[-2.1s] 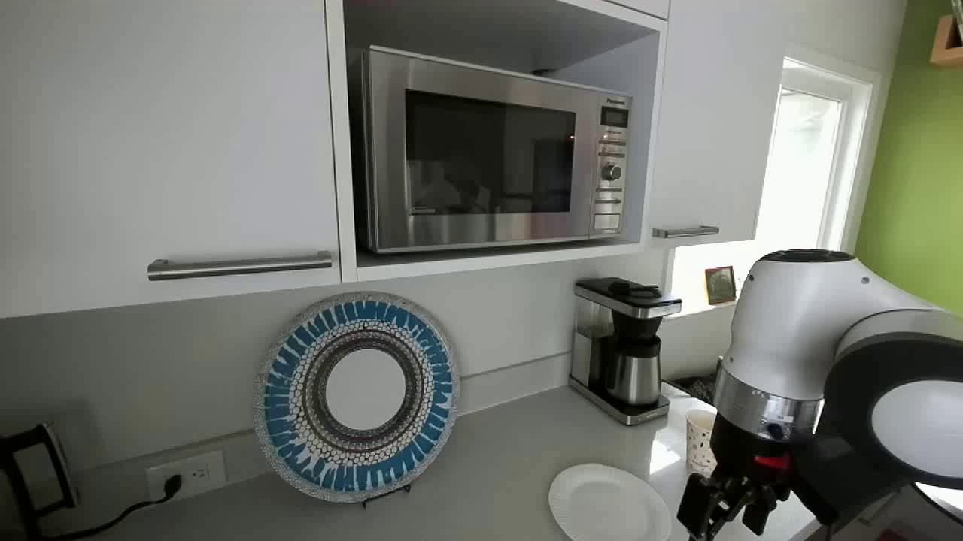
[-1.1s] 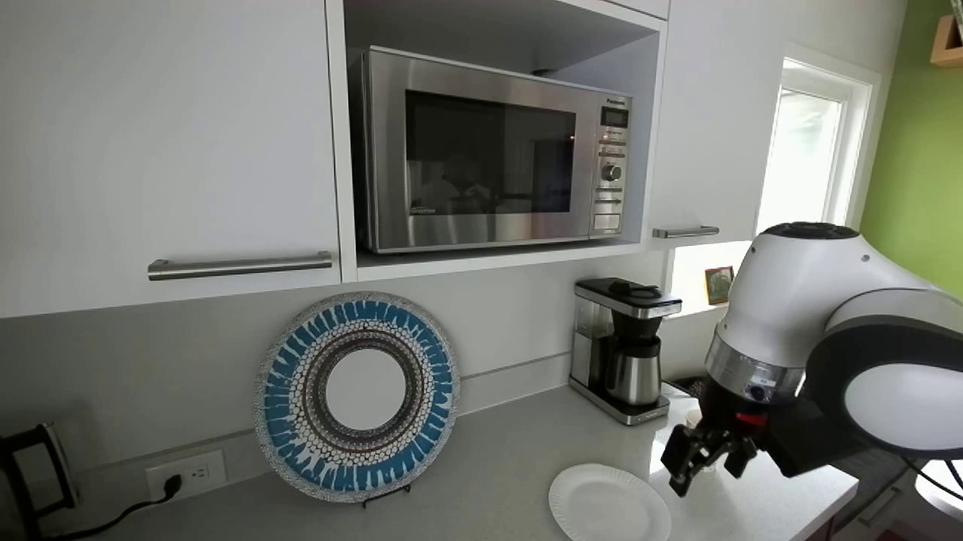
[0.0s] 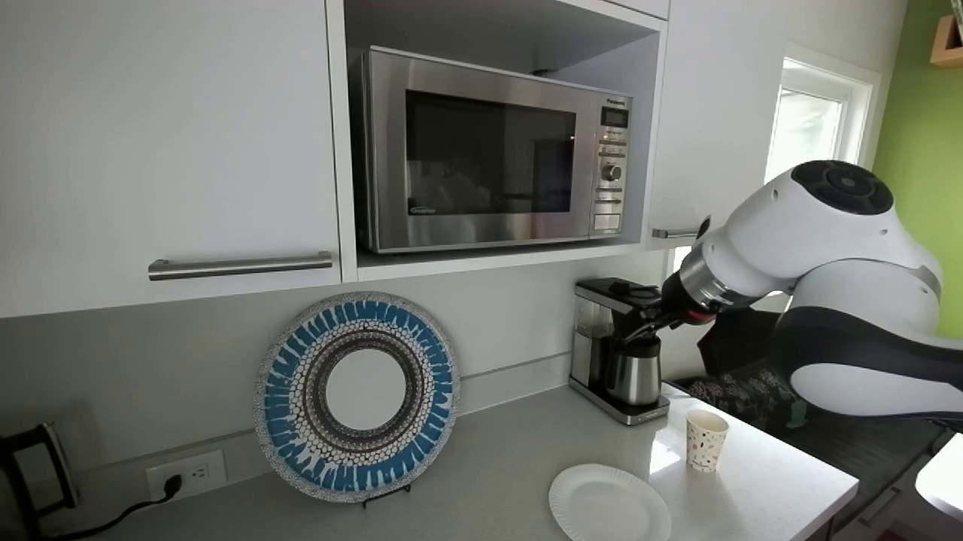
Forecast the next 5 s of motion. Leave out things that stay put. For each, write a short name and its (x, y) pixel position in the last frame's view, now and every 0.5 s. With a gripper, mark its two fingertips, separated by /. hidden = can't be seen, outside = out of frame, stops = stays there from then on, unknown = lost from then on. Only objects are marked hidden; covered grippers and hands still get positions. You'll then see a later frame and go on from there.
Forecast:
gripper: (666, 326)/(622, 340) (668, 262)/(628, 282) (665, 236)/(629, 258) (660, 237)/(624, 259) (651, 231)/(617, 250) (625, 232)/(610, 238) (609, 226)/(609, 227) (607, 224)/(607, 224) stops

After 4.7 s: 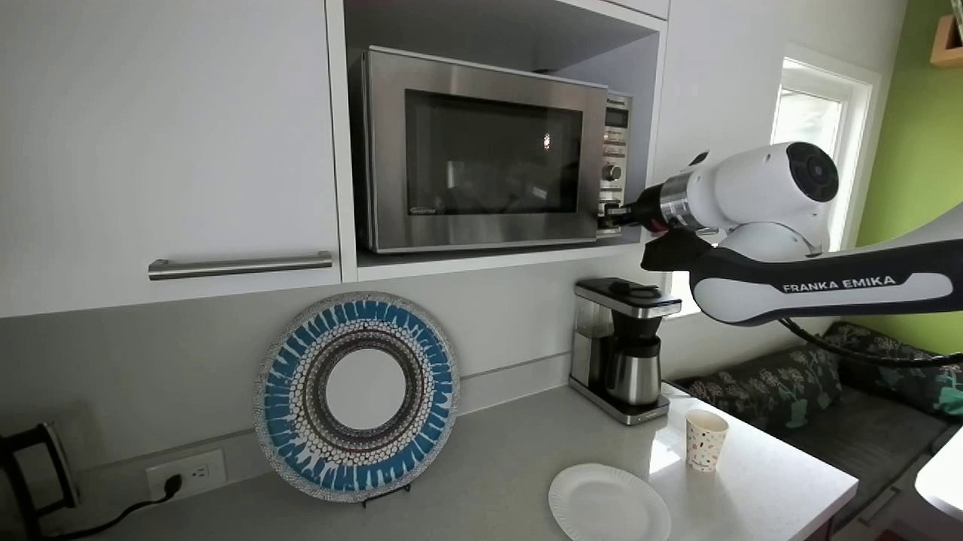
gripper: (601, 225)/(601, 225) (605, 225)/(598, 225) (626, 222)/(597, 227) (637, 216)/(602, 227) (643, 200)/(610, 214) (637, 193)/(608, 206) (613, 186)/(586, 196) (597, 185)/(571, 194) (591, 187)/(566, 191) (596, 187)/(575, 187) (609, 190)/(594, 187)

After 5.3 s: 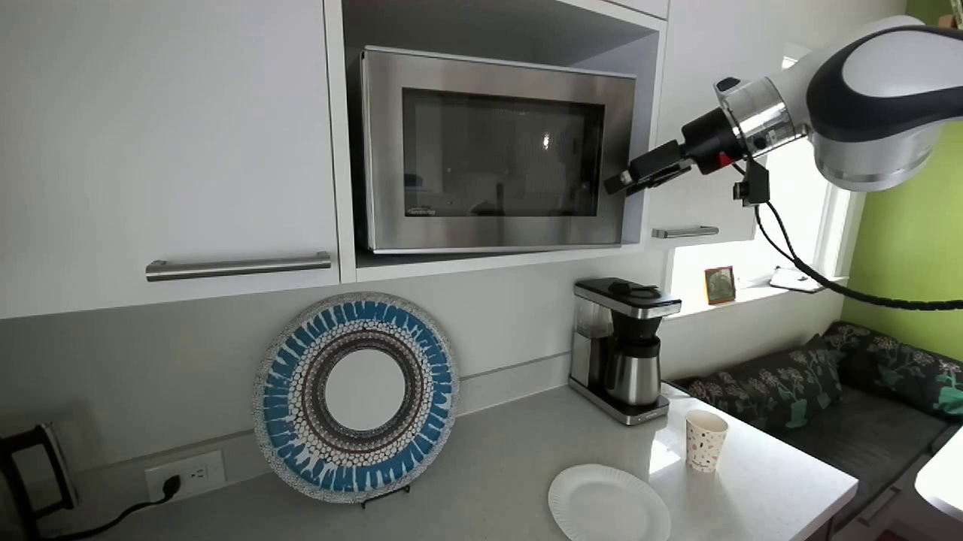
gripper: (621, 193)/(608, 191) (640, 210)/(635, 206) (656, 216)/(661, 212) (672, 217)/(659, 216) (677, 217)/(662, 216) (701, 200)/(693, 189) (754, 215)/(752, 200) (742, 277)/(740, 273) (729, 319)/(722, 317) (727, 315)/(719, 312) (709, 302)/(709, 298)

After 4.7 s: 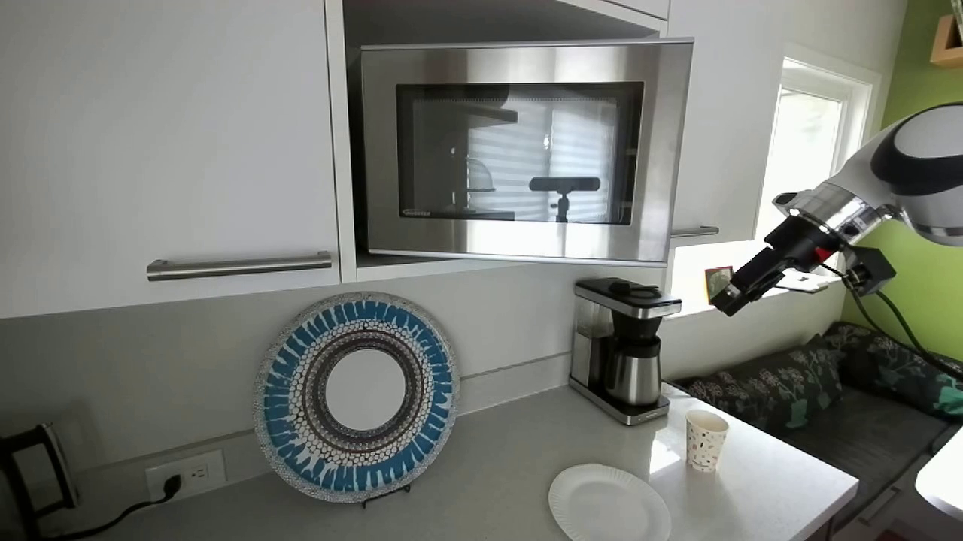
gripper: (724, 314)/(716, 310) (700, 291)/(705, 290) (675, 256)/(683, 259) (668, 219)/(681, 223) (648, 190)/(670, 189) (643, 196)/(680, 193) (669, 207)/(732, 202) (702, 213)/(795, 204) (697, 201)/(744, 200) (706, 256)/(719, 263) (712, 331)/(713, 336)

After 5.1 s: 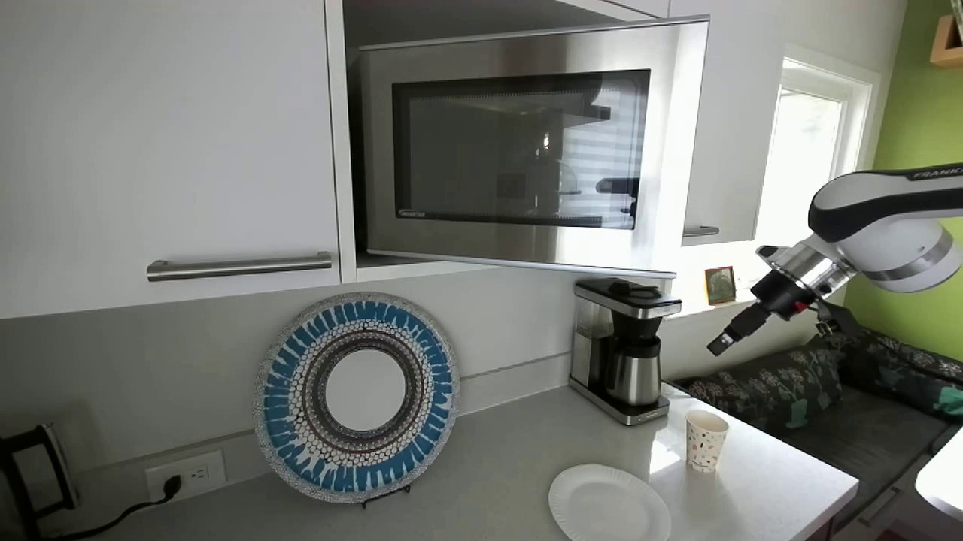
gripper: (714, 349)/(712, 352) (713, 371)/(709, 371) (711, 408)/(699, 401) (711, 464)/(685, 447) (696, 493)/(664, 467) (685, 496)/(653, 471) (683, 502)/(650, 480) (678, 507)/(646, 486) (666, 511)/(647, 499) (656, 508)/(656, 508) (658, 509)/(654, 507)

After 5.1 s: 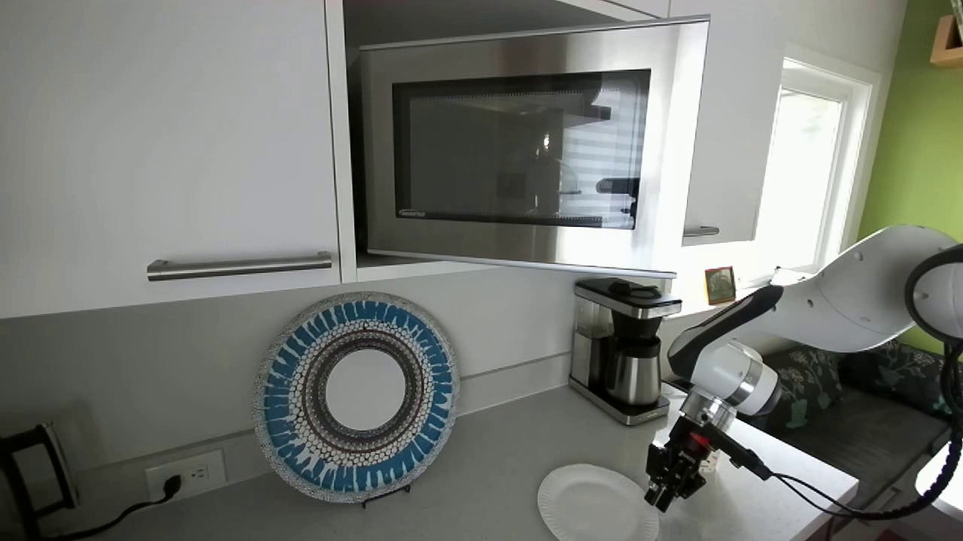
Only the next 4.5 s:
white paper plate: (599, 509) (598, 509) (597, 508) (602, 498) (607, 489) (618, 475) (653, 448) (676, 415) (692, 377) (708, 340)
gripper: (660, 510)/(651, 505) (662, 511)/(637, 497) (653, 512)/(640, 504) (646, 508)/(646, 507) (648, 487)/(647, 486) (672, 451)/(671, 451) (713, 421)/(713, 421) (731, 406)/(731, 406) (734, 383)/(734, 383) (778, 329)/(778, 329)

